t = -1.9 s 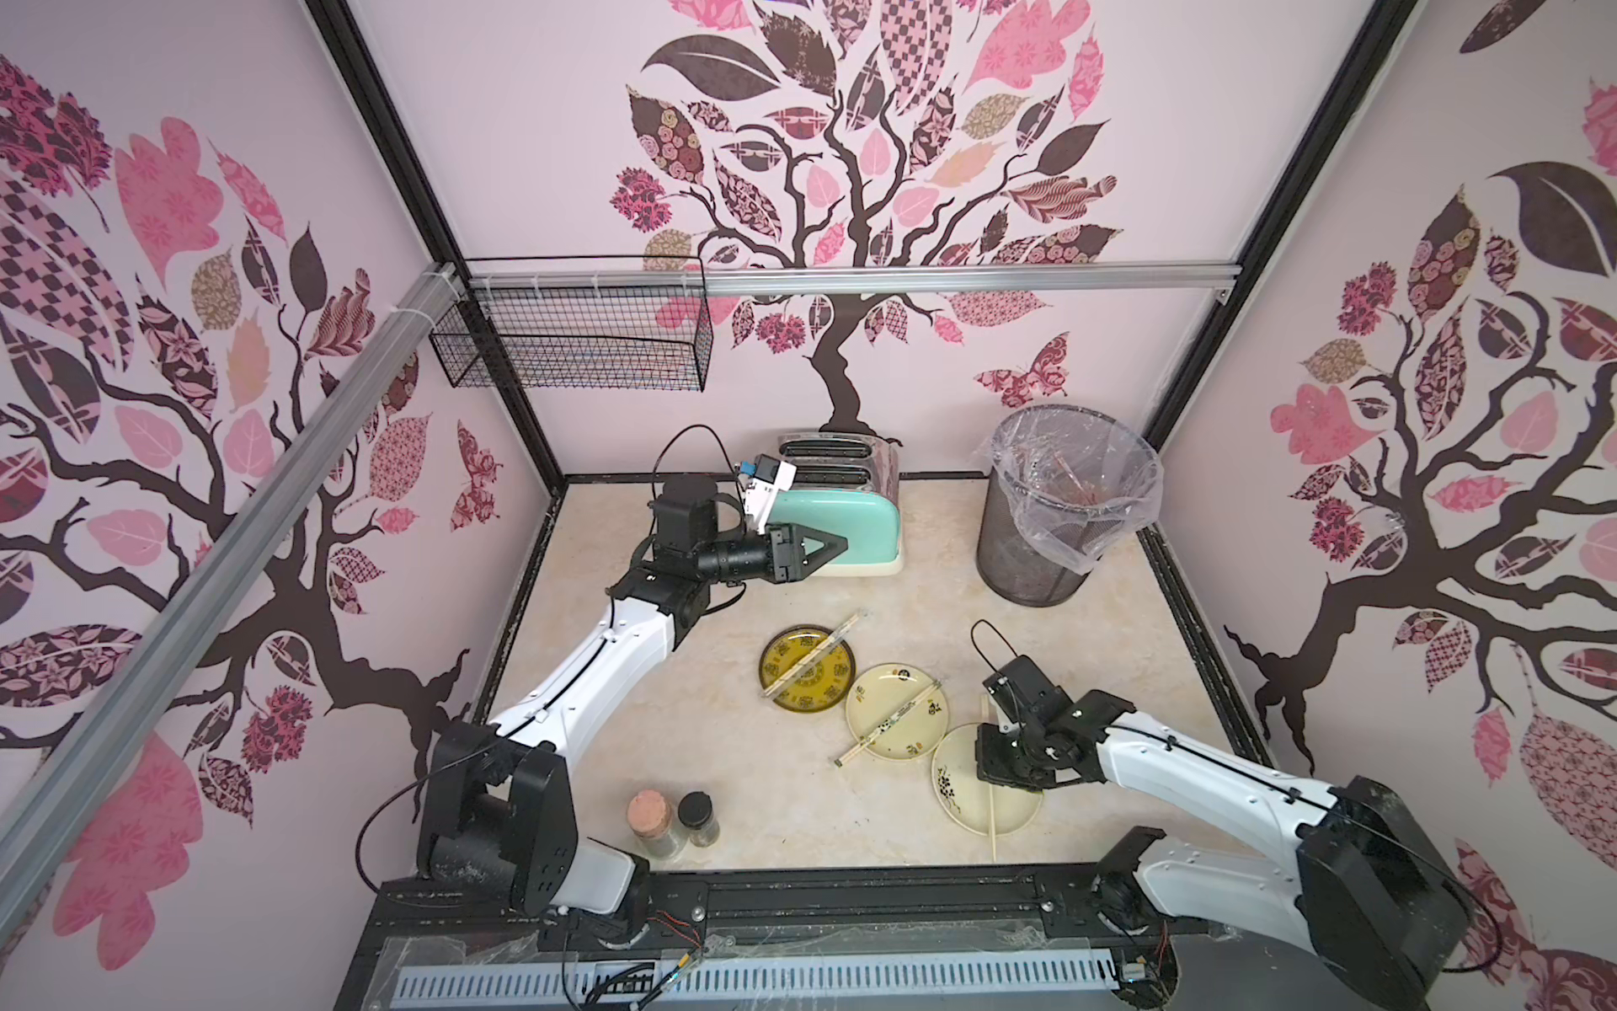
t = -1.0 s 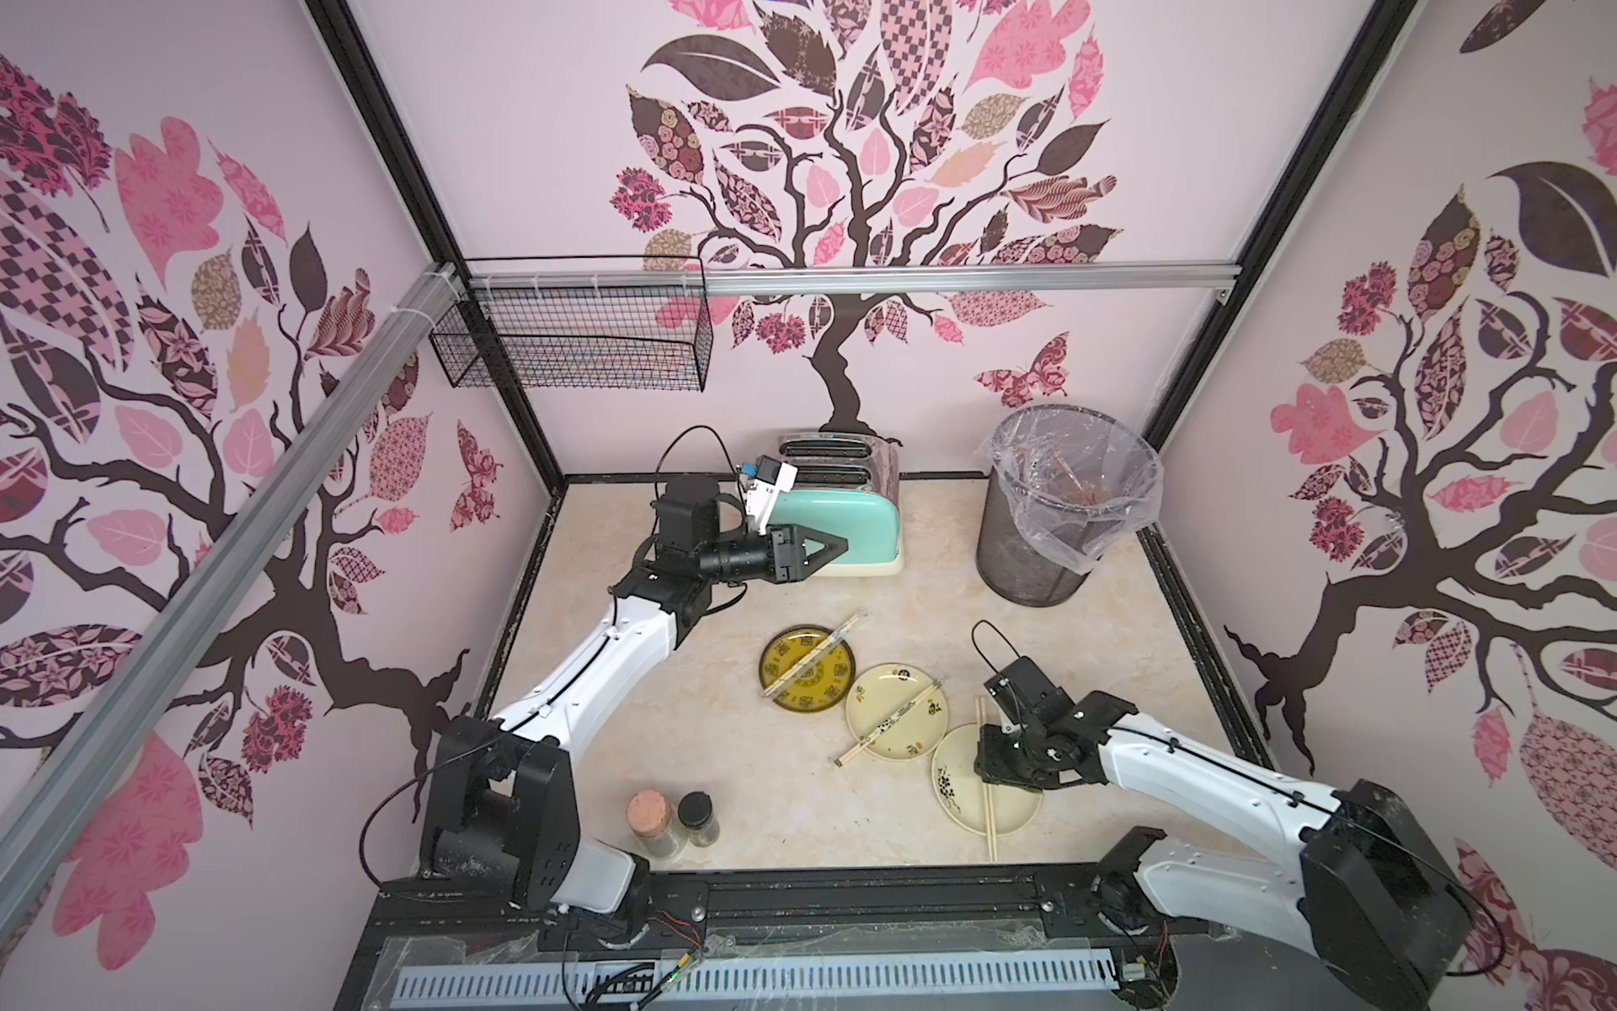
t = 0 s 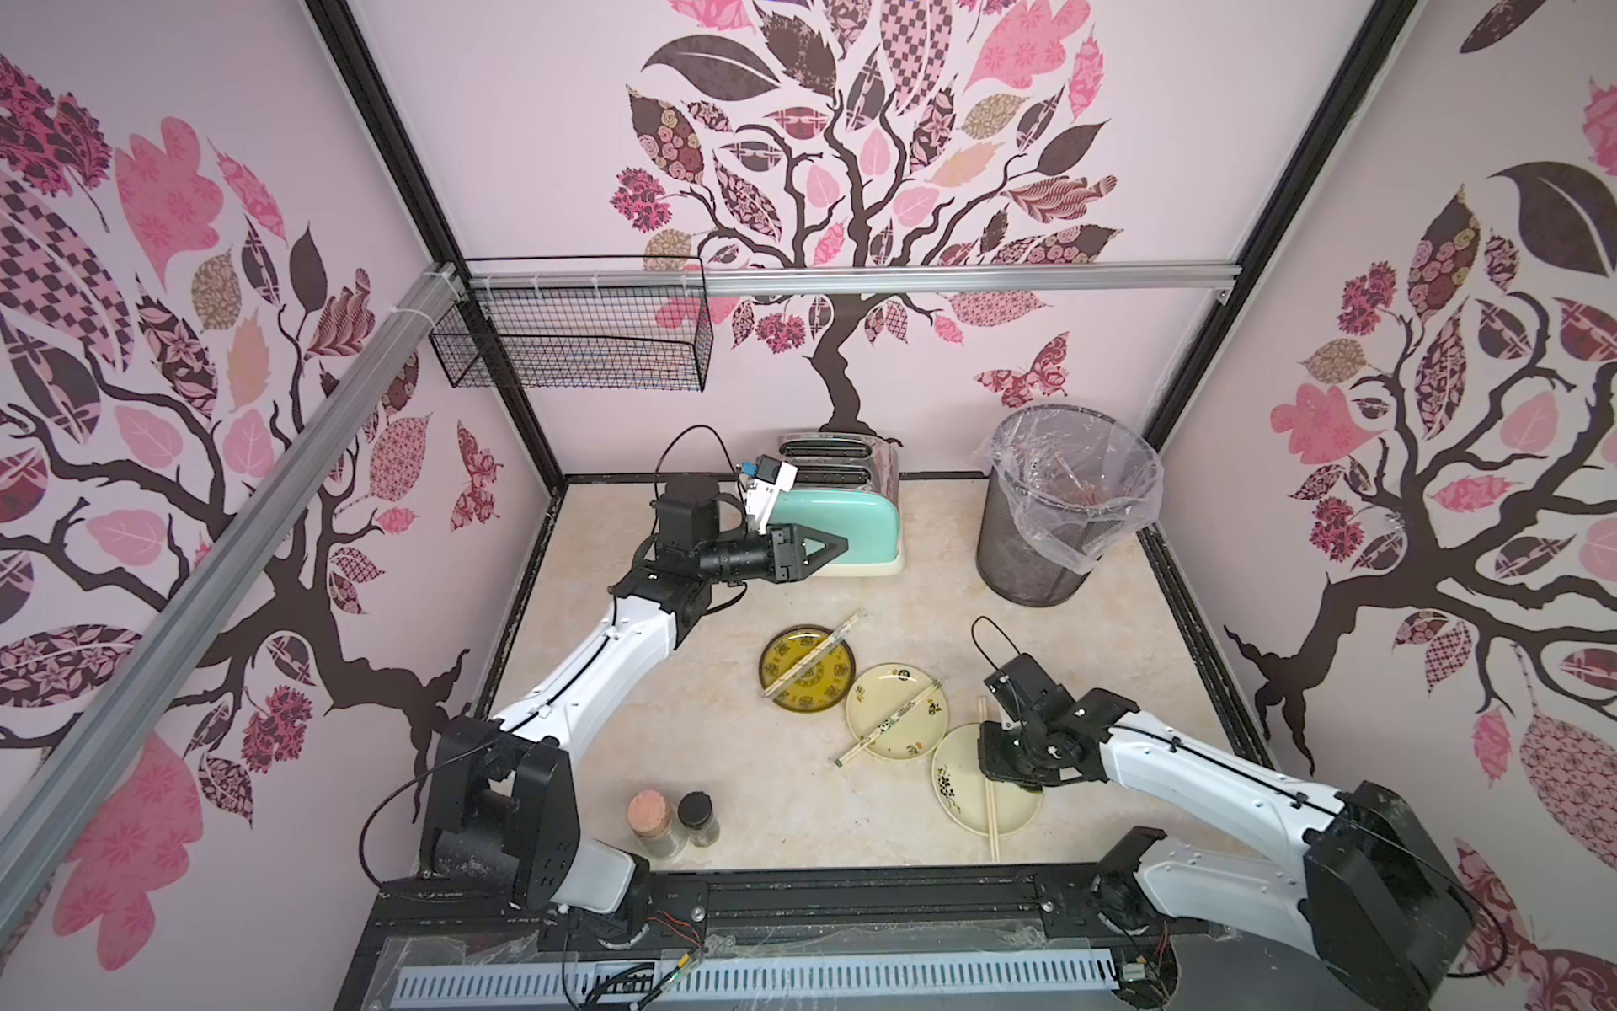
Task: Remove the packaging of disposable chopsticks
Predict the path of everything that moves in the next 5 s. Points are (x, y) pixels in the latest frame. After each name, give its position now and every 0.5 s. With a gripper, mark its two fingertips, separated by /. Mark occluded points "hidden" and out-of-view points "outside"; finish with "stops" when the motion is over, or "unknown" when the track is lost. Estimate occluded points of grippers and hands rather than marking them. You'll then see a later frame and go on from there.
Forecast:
pair of wooden chopsticks: (889, 720) (889, 720) (889, 720) (889, 720) (888, 719) (887, 718) (892, 723) (907, 700) (914, 644) (919, 579) (893, 582)
clear wrapper with green print: (889, 720) (889, 720) (889, 720) (889, 720) (888, 719) (887, 718) (892, 723) (907, 700) (914, 644) (919, 579) (893, 582)
robot's left gripper: (838, 544)/(847, 545) (838, 543)/(847, 545) (840, 546)/(850, 548) (841, 568)/(855, 574) (836, 577)/(850, 583) (836, 578)/(850, 584) (832, 574)/(847, 581) (830, 567)/(844, 574) (820, 562)/(835, 568) (804, 548)/(819, 554) (862, 537)/(870, 553)
robot's right gripper: (981, 765)/(993, 767) (981, 765)/(993, 767) (964, 726)/(985, 729) (903, 689)/(925, 699) (893, 696)/(914, 708) (887, 700)/(908, 711) (897, 701)/(907, 706) (911, 676)/(914, 677) (924, 604)/(927, 605) (926, 539)/(929, 538) (882, 563)/(883, 561)

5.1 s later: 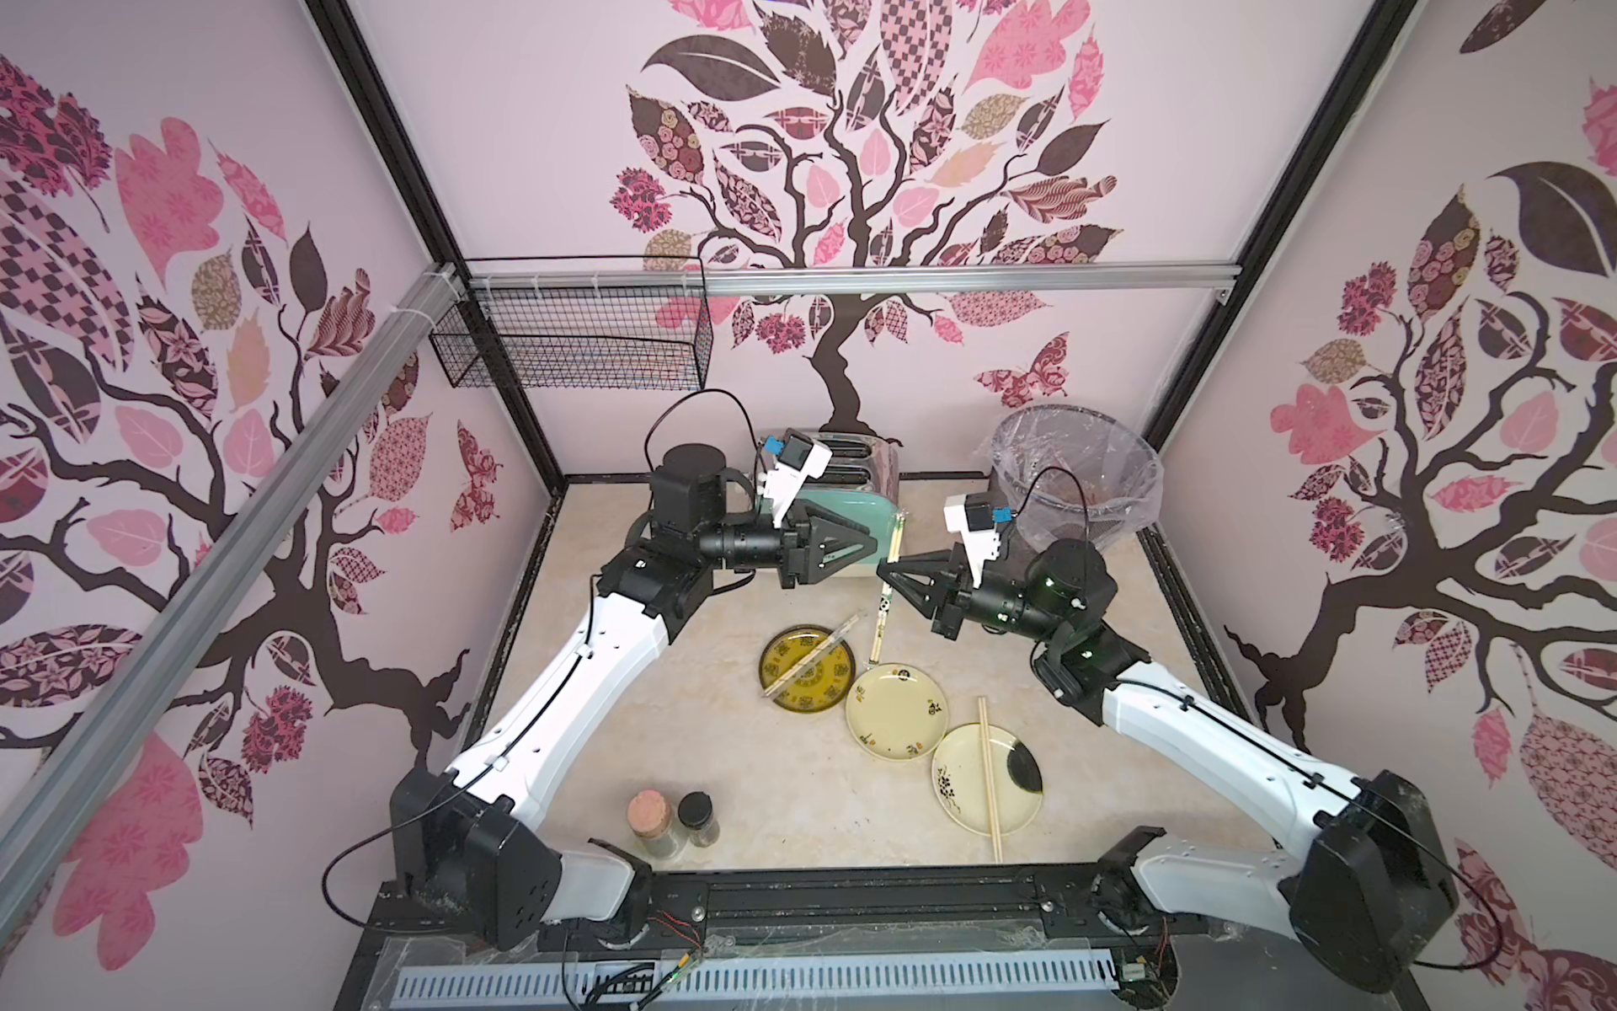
pair of wooden chopsticks: (887, 586) (879, 594) (879, 596) (878, 581) (876, 563) (875, 574) (874, 554) (882, 546) (886, 548) (880, 548) (862, 555)
robot's left gripper: (869, 533)/(876, 546) (893, 538)/(898, 553) (905, 541)/(906, 542) (895, 514)/(895, 515) (896, 511)/(897, 512) (893, 523)/(894, 524) (885, 569)/(887, 572) (881, 550)/(890, 563) (884, 502)/(895, 517) (892, 540)/(892, 541) (875, 552)/(877, 554)
robot's right gripper: (879, 567)/(880, 565) (873, 574)/(874, 572) (871, 578)/(872, 573) (871, 635)/(872, 616) (861, 634)/(860, 621) (855, 635)/(855, 633) (850, 624)/(850, 622) (856, 604)/(857, 602) (859, 609)/(859, 607) (854, 608)/(855, 606) (844, 617)/(844, 615)

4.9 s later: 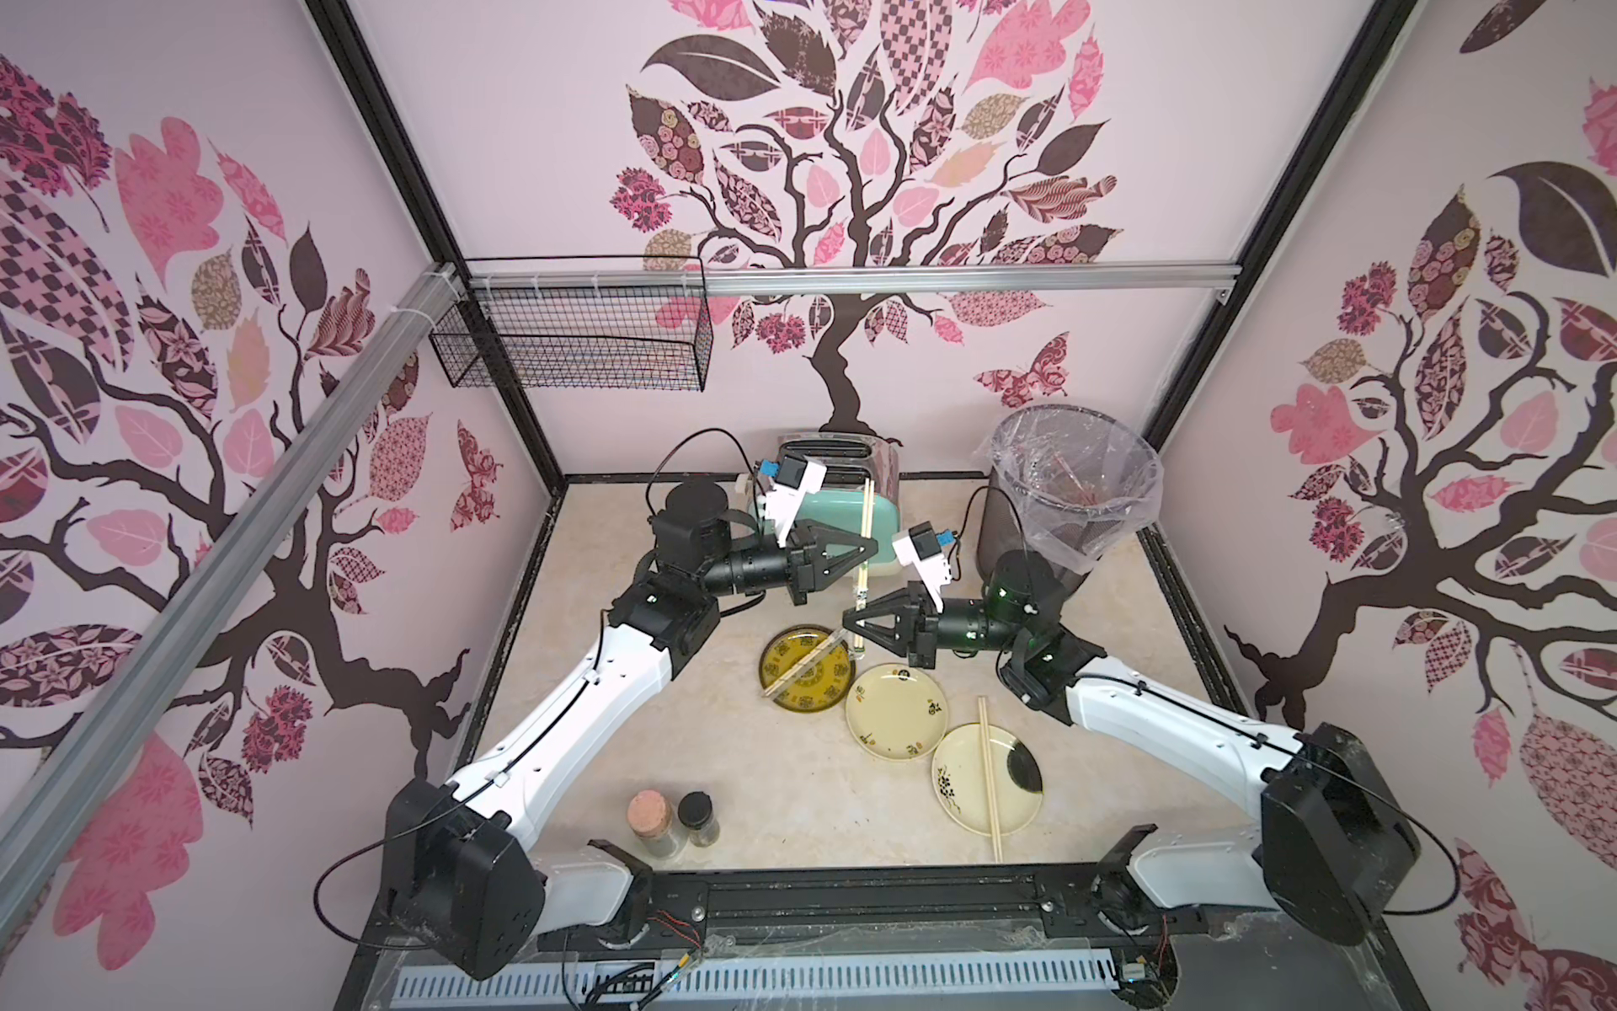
pair of wooden chopsticks: (862, 559) (864, 538) (872, 540) (883, 548) (881, 546) (872, 538) (857, 519) stops
clear wrapper with green print: (859, 594) (859, 602) (867, 594) (877, 584) (875, 583) (869, 581) (859, 602) (858, 613) (859, 622) (859, 629) (864, 649)
robot's left gripper: (877, 551)/(878, 552) (876, 574)/(877, 576) (870, 560)/(881, 574) (880, 527)/(890, 542) (893, 534)/(898, 541) (887, 525)/(887, 525) (865, 496)/(866, 497) stops
robot's right gripper: (845, 617)/(845, 615) (844, 597)/(844, 595) (854, 590)/(854, 588) (856, 610)/(856, 608) (854, 611)/(854, 609) (854, 610)/(855, 604) (858, 664)/(859, 664) (851, 623)/(857, 605) (852, 640)/(852, 640) (849, 636)/(856, 619) (850, 617)/(852, 611)

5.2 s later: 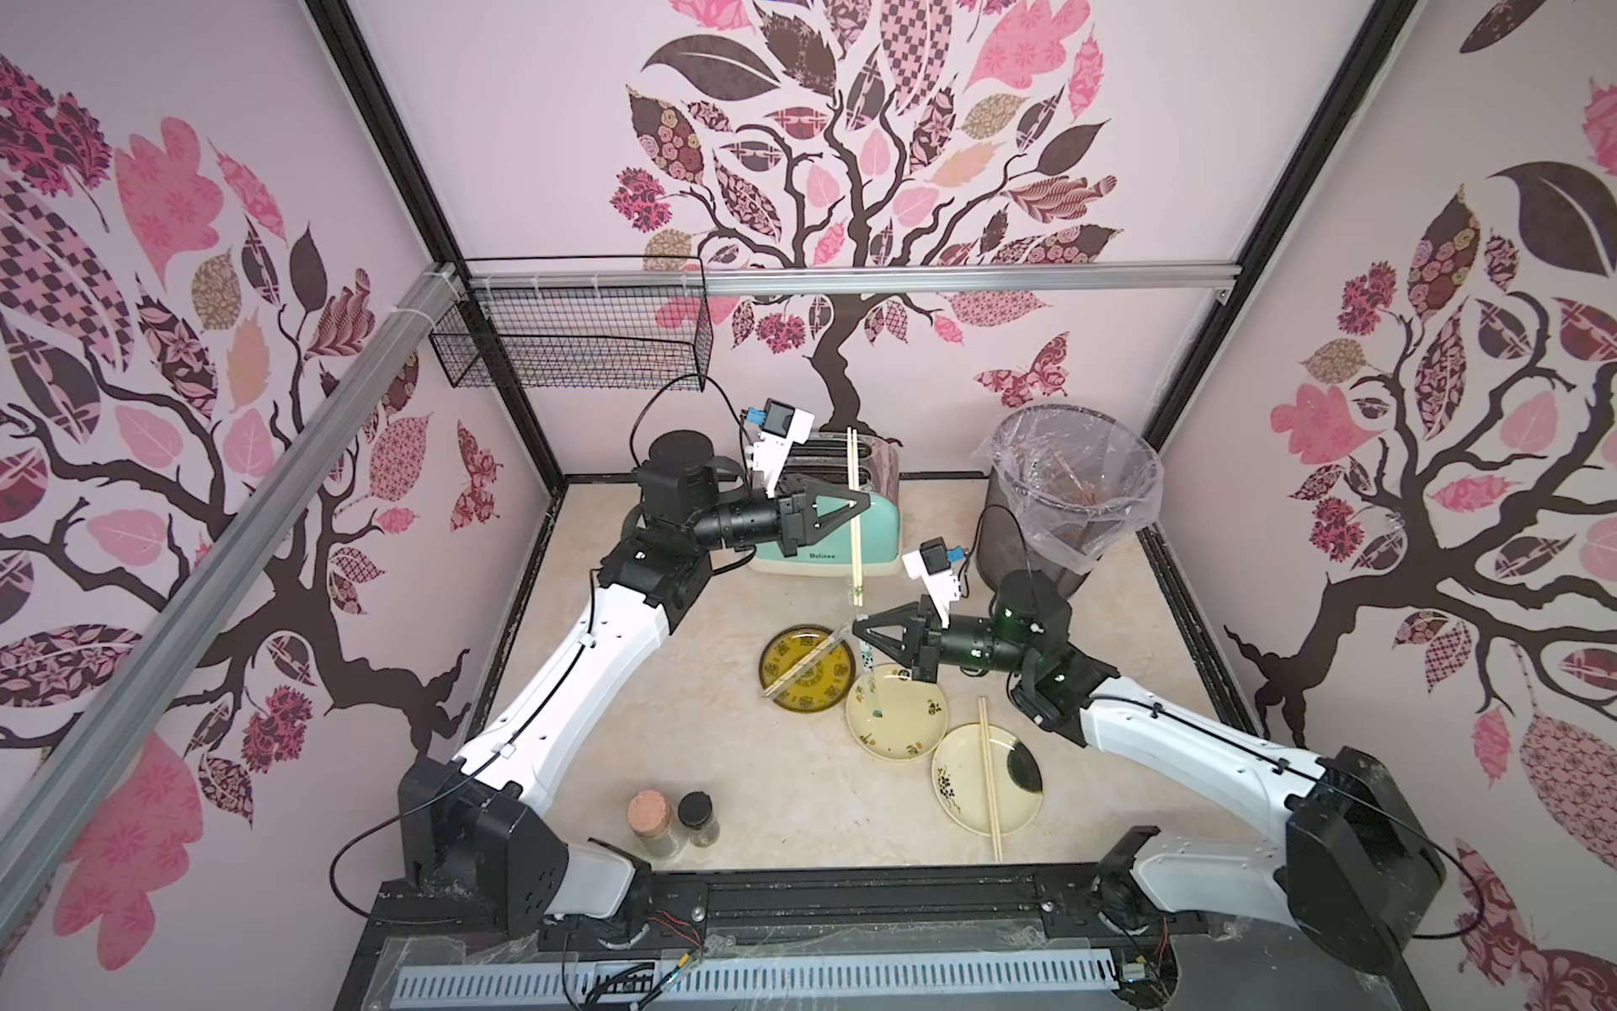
pair of wooden chopsticks: (857, 518) (857, 518) (853, 548) (850, 566) (849, 572) (849, 575) (849, 576) (849, 576) (849, 576) (865, 599) (887, 666)
clear wrapper with green print: (867, 660) (888, 681) (962, 541) hidden hidden hidden hidden hidden hidden hidden hidden
robot's left gripper: (868, 500)/(868, 501) (868, 500)/(868, 501) (863, 537)/(864, 537) (861, 549)/(862, 550) (862, 554)/(863, 555) (862, 559)/(863, 559) (862, 560)/(863, 560) (862, 560)/(863, 561) (862, 560)/(863, 561) (873, 575)/(874, 576) (902, 661)/(904, 661)
robot's right gripper: (853, 629)/(853, 628) (870, 654)/(871, 653) (935, 539)/(936, 539) (1053, 365)/(1053, 365) (1064, 426)/(1064, 426) (1056, 462)/(1056, 462) (1046, 487)/(1046, 487) (1034, 474)/(1067, 476) (1065, 403)/(1119, 407) (1028, 494)/(1076, 500) (975, 659)/(1014, 662)

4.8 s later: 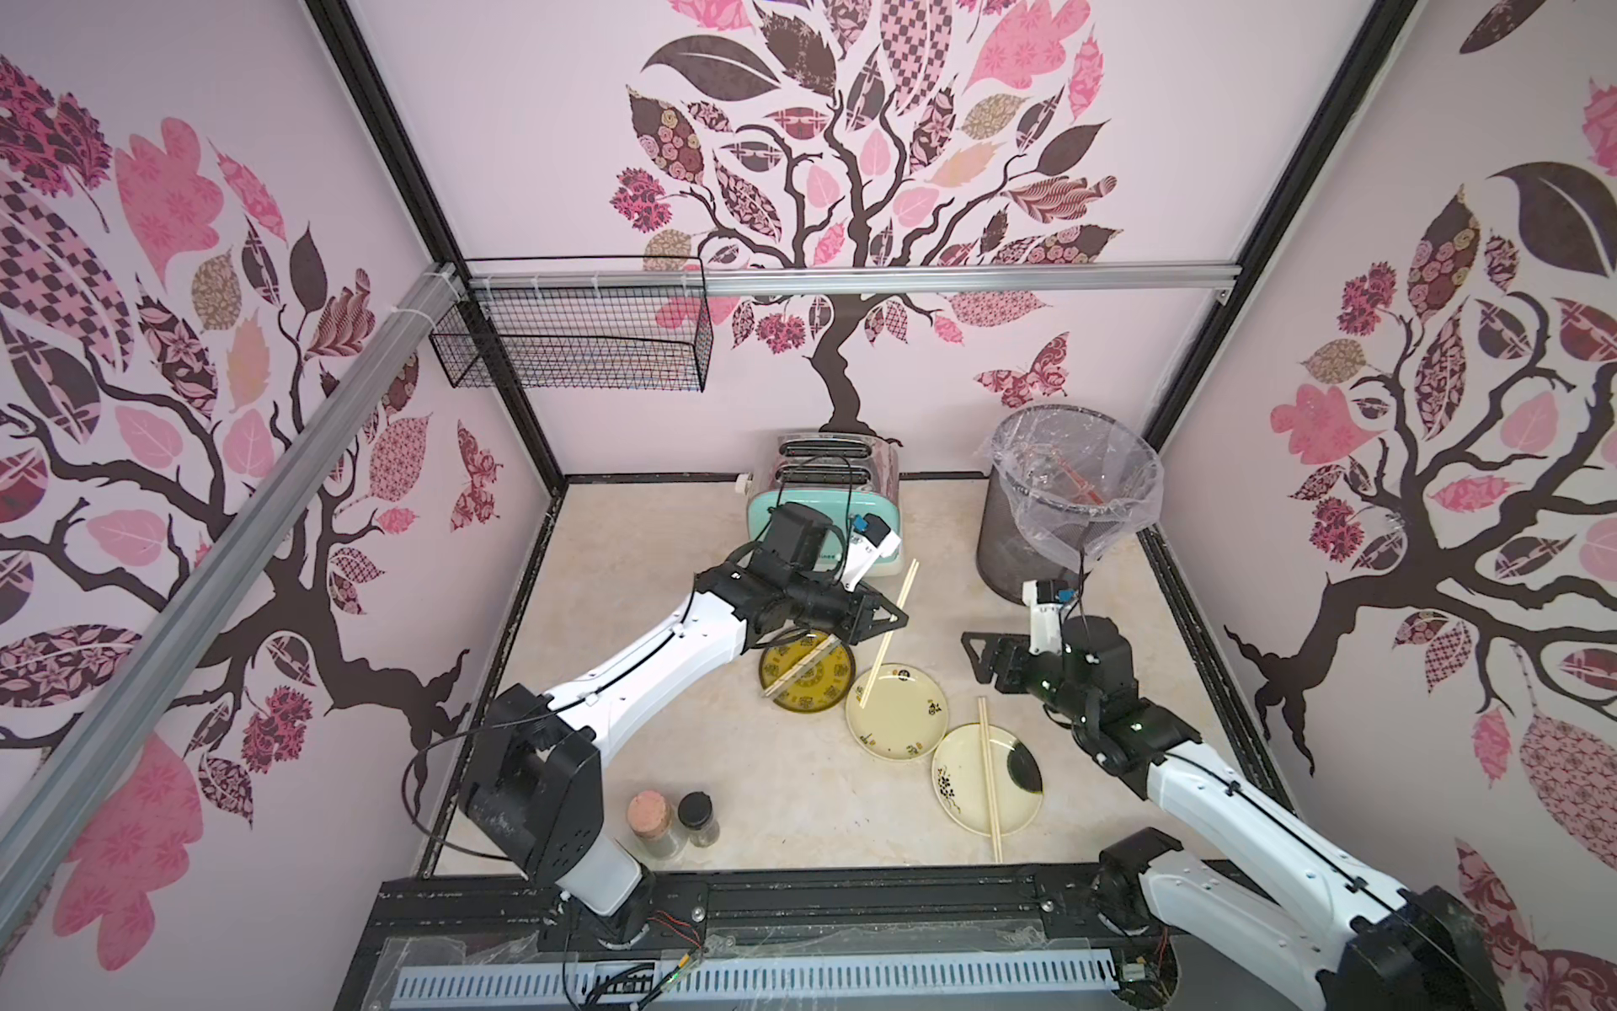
pair of wooden chopsticks: (889, 632) (885, 710) stops
robot's left gripper: (903, 620)/(903, 620) (901, 699)/(902, 699) (905, 698)/(906, 699) (903, 695)/(904, 696) (901, 692)/(903, 693) (901, 696)/(903, 697) (899, 696)/(908, 702) (897, 695)/(910, 704) (895, 694)/(910, 705) (897, 671)/(914, 683) (811, 630)/(830, 638)
robot's right gripper: (964, 636)/(1002, 638) (988, 657)/(1028, 663) (989, 658)/(1030, 664) (989, 660)/(1031, 666) (989, 659)/(1032, 666) (989, 660)/(1032, 666) (989, 660)/(1032, 666) (989, 660)/(1032, 666) (989, 660)/(1032, 666) (987, 661)/(1030, 668) (940, 673)/(976, 670)

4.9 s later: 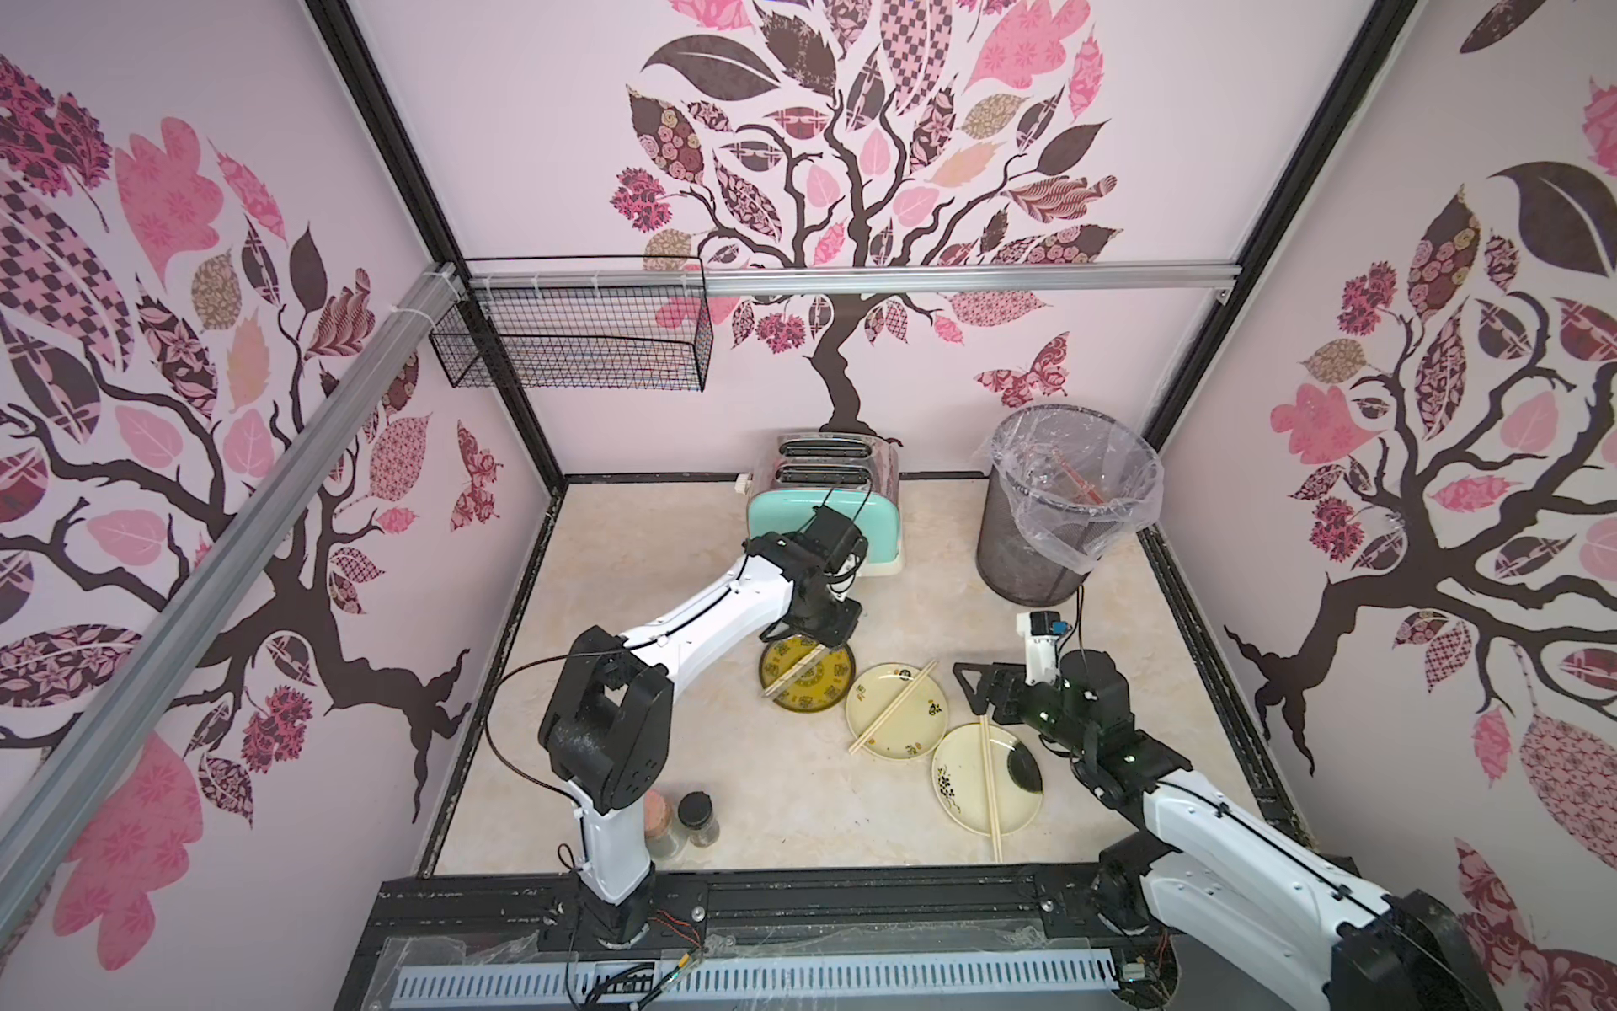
chopsticks in translucent sleeve: (814, 655) (814, 655) (814, 655) (814, 655) (814, 660) (816, 660) (841, 594) (887, 579) (897, 575) (902, 571) (910, 561)
robot's left gripper: (827, 630)/(846, 638) (805, 633)/(823, 643) (810, 639)/(826, 649) (814, 649)/(820, 652) (819, 652)/(820, 652) (824, 648)/(825, 648) (845, 589)/(846, 589) (893, 573)/(894, 574) (902, 571)/(904, 571) (895, 501)/(915, 508) (910, 513)/(924, 517)
robot's right gripper: (953, 668)/(989, 668) (912, 702)/(946, 693) (911, 709)/(945, 698) (910, 709)/(945, 698) (910, 709)/(945, 698) (906, 704)/(937, 690) (903, 689)/(931, 673) (876, 624)/(889, 616) (877, 618)/(878, 618) stops

